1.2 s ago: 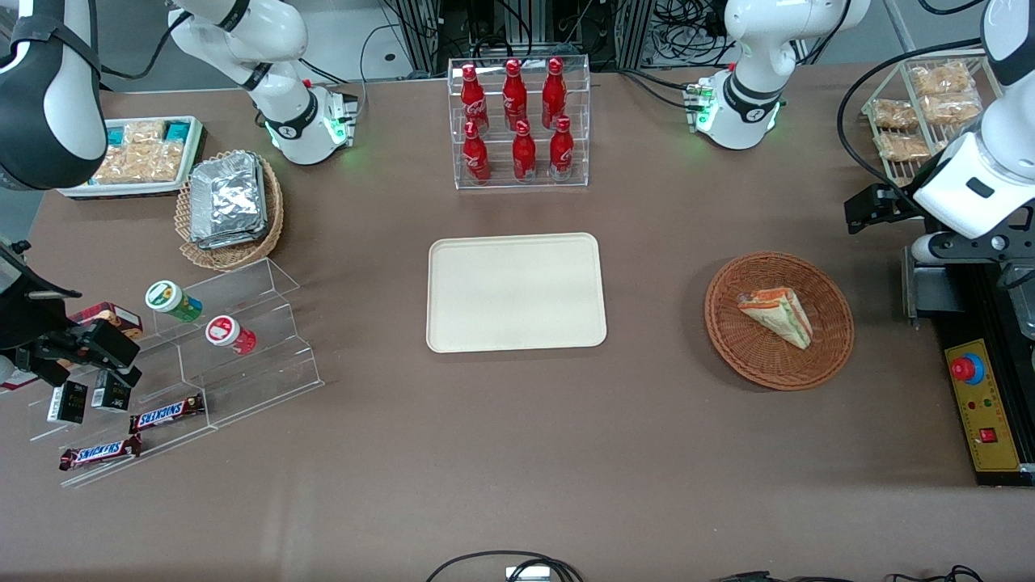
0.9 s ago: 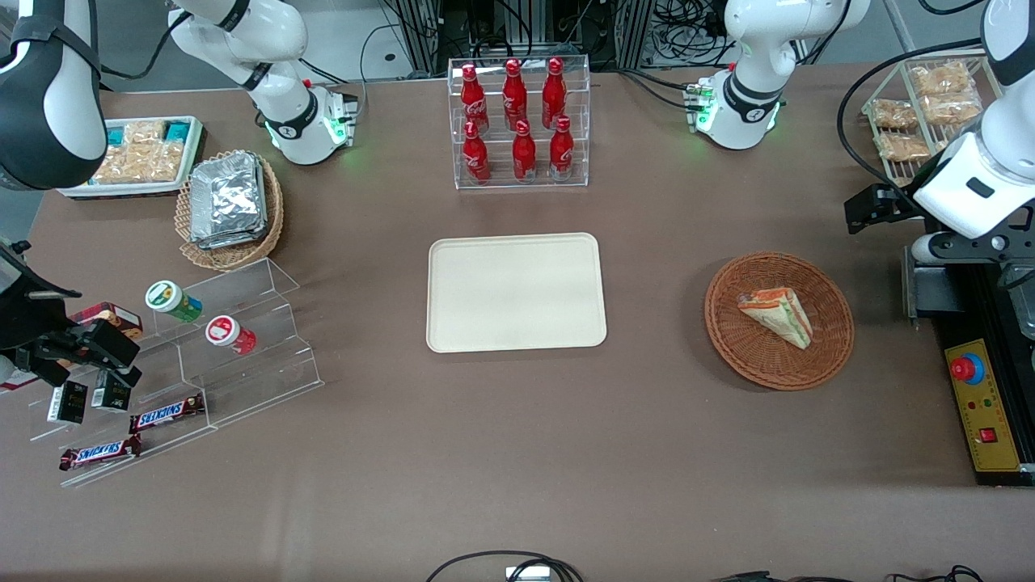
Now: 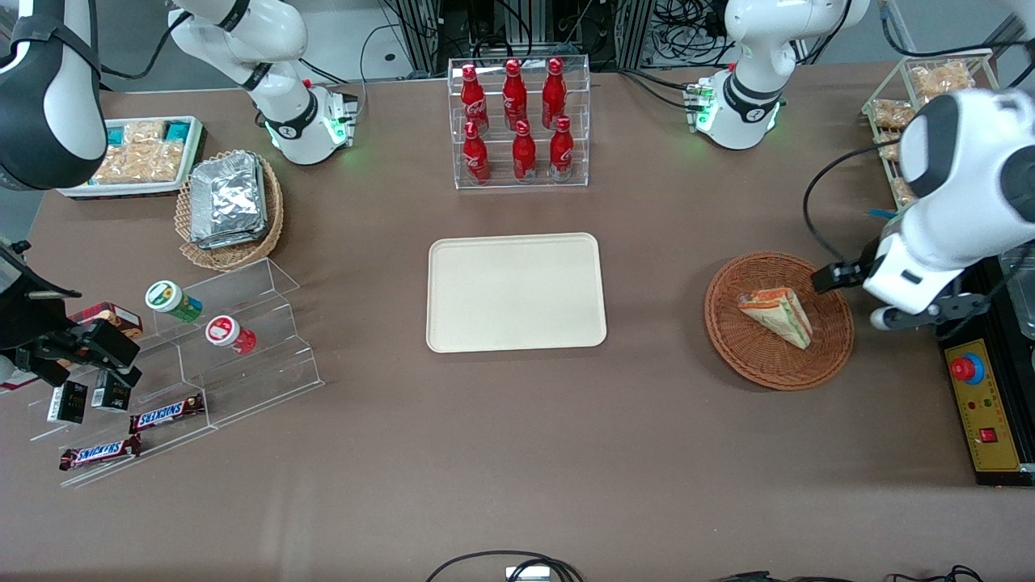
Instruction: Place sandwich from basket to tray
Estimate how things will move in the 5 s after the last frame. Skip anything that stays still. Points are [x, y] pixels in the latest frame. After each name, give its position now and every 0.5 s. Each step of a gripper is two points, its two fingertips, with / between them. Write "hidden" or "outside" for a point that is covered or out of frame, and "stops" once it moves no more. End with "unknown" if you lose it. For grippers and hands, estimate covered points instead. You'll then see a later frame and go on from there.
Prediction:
wrapped triangular sandwich: [778, 314] [778, 314] [778, 314] [778, 314] [778, 314] [778, 314] [781, 315] [784, 315] [745, 314] [666, 310] [602, 296]
gripper: [820, 288]/[876, 278] [787, 308]/[829, 287] [778, 319]/[811, 290] [770, 326]/[795, 293] [768, 328]/[791, 295] [769, 328]/[788, 298] [773, 320]/[781, 308] [788, 312]/[794, 305] [732, 308]/[740, 303] [653, 286]/[662, 285] [600, 278]/[609, 279]

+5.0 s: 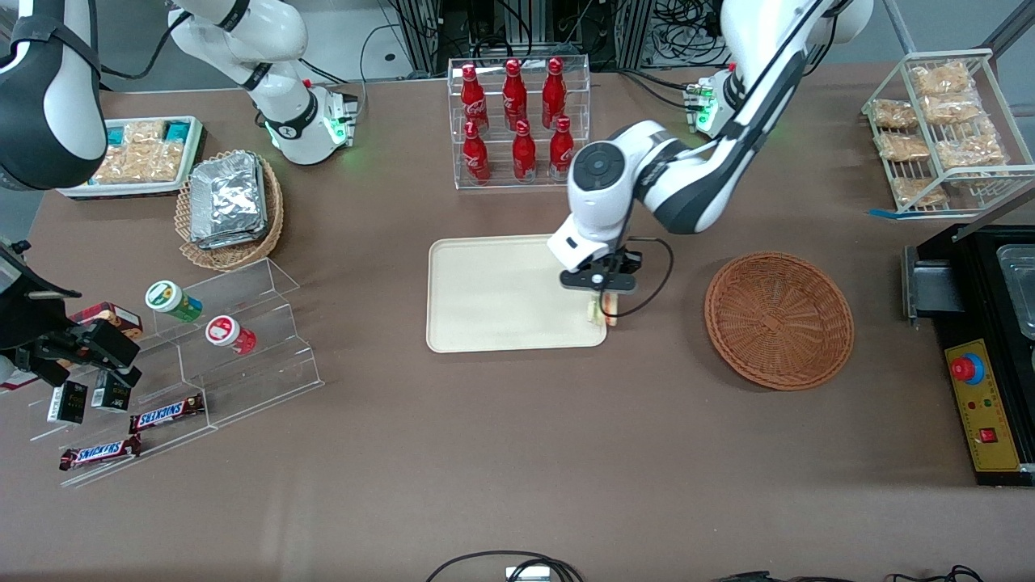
wrapped triangular sandwich: [603, 296] [570, 288] [564, 284] stops
gripper: [601, 278]/[610, 279] [567, 275]/[576, 276] [558, 273]/[566, 273] [547, 271]/[578, 272] [541, 280]/[582, 278] [551, 307]/[595, 292] [609, 323]/[654, 300] [647, 327]/[693, 300] [685, 325]/[733, 298] [772, 292]/[829, 269] [852, 240]/[919, 230]

